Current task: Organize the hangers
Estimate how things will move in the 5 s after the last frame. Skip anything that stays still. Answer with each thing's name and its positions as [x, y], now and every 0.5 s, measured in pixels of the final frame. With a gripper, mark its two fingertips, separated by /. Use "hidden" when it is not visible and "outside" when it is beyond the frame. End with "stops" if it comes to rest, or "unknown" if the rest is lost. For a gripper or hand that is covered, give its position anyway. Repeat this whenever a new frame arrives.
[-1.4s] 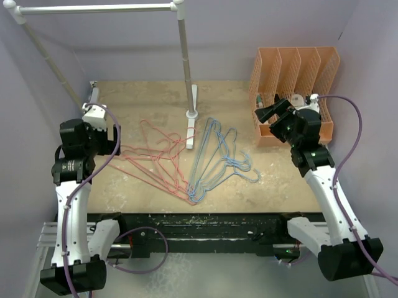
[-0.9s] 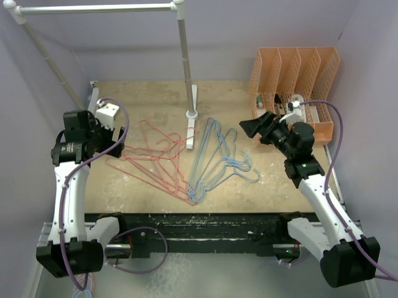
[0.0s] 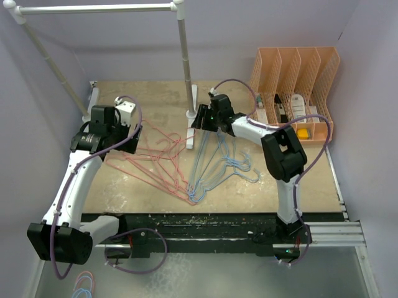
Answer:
pink wire hanger: [165, 151] [165, 152] [164, 153] [163, 151] [161, 139] [163, 133] [170, 131] [154, 123] [134, 115] [135, 71] [135, 47]
robot's left gripper: [113, 138]/[135, 145] [112, 139]/[135, 146] [114, 139]/[137, 146] [127, 140]/[148, 150] [139, 143]/[159, 155] [142, 151]/[158, 165] [152, 160]/[153, 161] [135, 147]/[135, 147] [113, 144]/[114, 144] [114, 114]/[114, 114] [116, 85]/[116, 85]
robot's right gripper: [192, 126]/[201, 128] [193, 131]/[197, 132] [191, 128]/[192, 128] [188, 127]/[188, 127] [176, 111]/[176, 111] [174, 105]/[174, 105] [172, 102]/[172, 102] [163, 92]/[173, 103] [171, 74]/[184, 81] [203, 83]/[218, 89] [206, 95]/[220, 100]

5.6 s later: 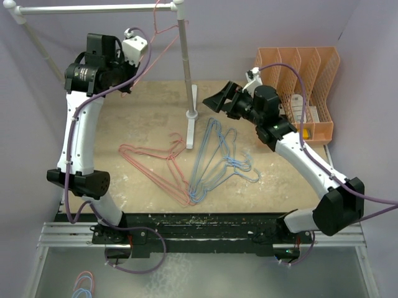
pink wire hanger: [153, 46] [170, 51] [168, 53] [168, 53] [170, 53] [170, 49] [171, 51] [170, 54] stops
blue wire hanger: [215, 159] [215, 159] [215, 159] [215, 159] [215, 160] [216, 161] [215, 157] [216, 148] [213, 146] [203, 132] [169, 115]
blue wire hanger: [218, 163] [218, 163] [218, 163] [218, 163] [219, 165] [221, 170] stops
robot's left gripper: [132, 82]/[133, 83] [104, 86]/[130, 99] [128, 113]/[147, 133] [159, 128]/[172, 148] [167, 137]/[178, 156] [174, 145]/[183, 165] [186, 151]/[195, 173] [190, 164]/[197, 187] [186, 174]/[186, 174] [171, 157]/[172, 157] [137, 148]/[137, 149]
robot's right gripper: [204, 101]/[219, 106] [218, 124]/[236, 131] [241, 152]/[256, 160] [245, 163]/[256, 169] [246, 165]/[252, 168] [250, 158]/[250, 158] [244, 144]/[244, 144] [240, 132]/[241, 133] [235, 130]/[235, 130] [220, 86]/[238, 98] [231, 61]/[251, 75]

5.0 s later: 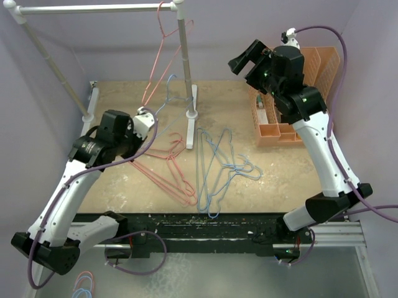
blue wire hanger: [167, 114] [151, 116] [123, 123] [100, 91] [94, 45] [79, 43] [68, 48] [71, 51] [73, 54] stops
robot's left gripper: [136, 149]/[137, 149] [117, 160]/[118, 160] [95, 180]/[95, 180] [85, 148]/[85, 148] [98, 94]/[99, 94] [74, 84]/[74, 84] [71, 89]/[72, 90] [71, 93]/[85, 95] [23, 88]/[64, 90] [69, 100]/[100, 112] [108, 97]/[133, 114]
robot's right gripper: [231, 62]/[251, 75] [224, 71]/[244, 84] [217, 72]/[234, 85] [212, 78]/[229, 89] [214, 80]/[232, 88] [213, 80]/[232, 87] [211, 80]/[229, 88] [210, 83]/[227, 91] [217, 108]/[236, 115] [242, 155]/[261, 162] [239, 158]/[252, 162]

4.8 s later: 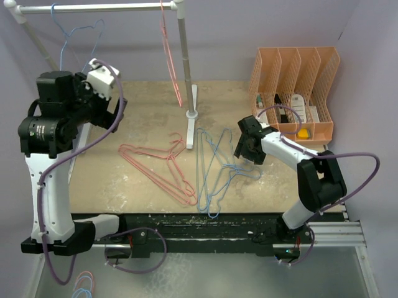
blue wire hanger: [218, 168] [216, 167] [214, 165] [215, 155] [216, 146] [214, 143] [220, 137] [218, 129] [171, 126] [131, 100] [114, 60]
robot's left gripper: [97, 99]/[123, 114] [125, 110]/[146, 128] [148, 142]/[161, 163] [176, 153]/[184, 176] [196, 156]/[205, 177] [199, 156]/[208, 175] [195, 164]/[195, 165] [182, 153]/[182, 153] [139, 158]/[139, 158] [109, 139]/[110, 140] [100, 105]/[100, 105]
robot's right gripper: [240, 157]/[254, 162] [239, 160]/[247, 162] [242, 160]/[242, 160] [241, 135]/[241, 135] [236, 124]/[236, 124] [230, 115]/[230, 115] [229, 112]/[229, 113] [220, 92]/[236, 103] [246, 54]/[265, 67] [247, 55]/[265, 68] [242, 66]/[260, 78]

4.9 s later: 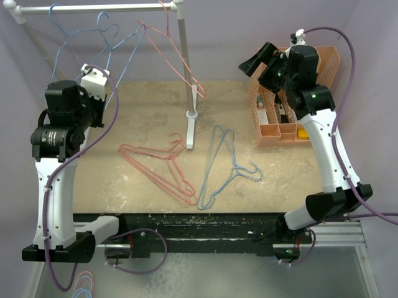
blue wire hanger: [76, 52] [77, 53] [77, 53] [60, 53] [57, 54] [59, 55] [63, 56] [62, 55] stops
blue wire hanger: [116, 61] [101, 48] [84, 52] [63, 52] [62, 54] [63, 55] [62, 56] [60, 55] [63, 55] [64, 55] [60, 53]
blue wire hanger: [226, 170] [226, 170] [226, 170] [226, 170] [226, 170] [226, 170] [226, 170] [224, 177] [229, 148] [229, 138] [228, 138]
blue wire hanger: [223, 168] [223, 168] [223, 168] [223, 168] [223, 168] [223, 168] [223, 168] [220, 175] [221, 145] [219, 138] [218, 138]
robot's left gripper: [100, 108]/[101, 109] [94, 90]/[94, 90] [76, 94]/[76, 94] [57, 93]/[63, 94] [39, 83]/[73, 92] [139, 92]/[159, 113] [175, 133]/[186, 155] [182, 148]/[191, 170] [196, 156]/[201, 180] [207, 151]/[214, 173] [214, 157]/[221, 177]
robot's right gripper: [242, 65]/[260, 77] [243, 66]/[261, 77] [242, 67]/[259, 79] [240, 67]/[257, 79] [242, 128]/[260, 138] [253, 168]/[271, 178] [255, 176]/[265, 182] [257, 176]/[257, 176] [255, 127]/[255, 128] [253, 110]/[254, 110] [250, 108]/[250, 108]

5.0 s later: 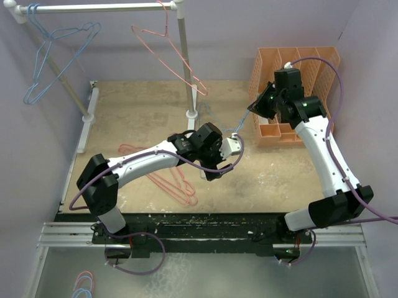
blue wire hanger: [228, 138] [246, 136] [215, 112] [170, 130] [135, 123] [128, 109] [111, 73] [89, 54] [82, 50] [83, 53] [85, 53]
robot's left gripper: [214, 157]/[221, 177] [212, 161]/[212, 161] [172, 147]/[172, 147] [123, 165]/[123, 165] [90, 170]/[91, 170] [90, 158]/[90, 159] [89, 117]/[89, 117] [63, 95]/[63, 95] [65, 95]/[65, 95] [46, 81]/[74, 92] [57, 75]/[89, 92]
robot's right gripper: [250, 108]/[250, 108] [246, 105]/[246, 105] [249, 59]/[270, 72] [242, 48]/[261, 62] [233, 52]/[249, 66] [230, 60]/[245, 73] [240, 57]/[255, 69] [238, 60]/[253, 73] [236, 89]/[252, 100] [239, 135]/[255, 143] [241, 132]/[250, 136]

